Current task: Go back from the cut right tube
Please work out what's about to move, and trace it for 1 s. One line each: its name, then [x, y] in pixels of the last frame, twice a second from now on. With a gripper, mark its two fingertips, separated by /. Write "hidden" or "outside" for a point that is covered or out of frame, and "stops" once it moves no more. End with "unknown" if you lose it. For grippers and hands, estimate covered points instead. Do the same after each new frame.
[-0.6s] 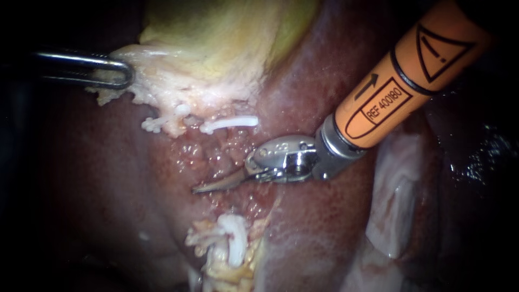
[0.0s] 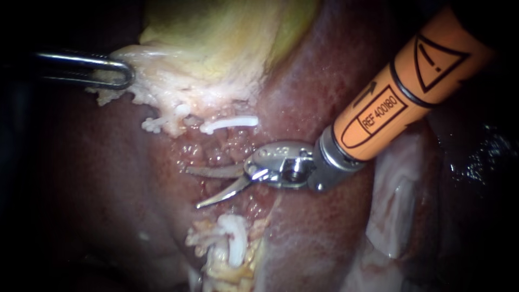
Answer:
right gripper: [186, 170]/[196, 207] [254, 165]/[255, 212] [328, 142]/[331, 189]

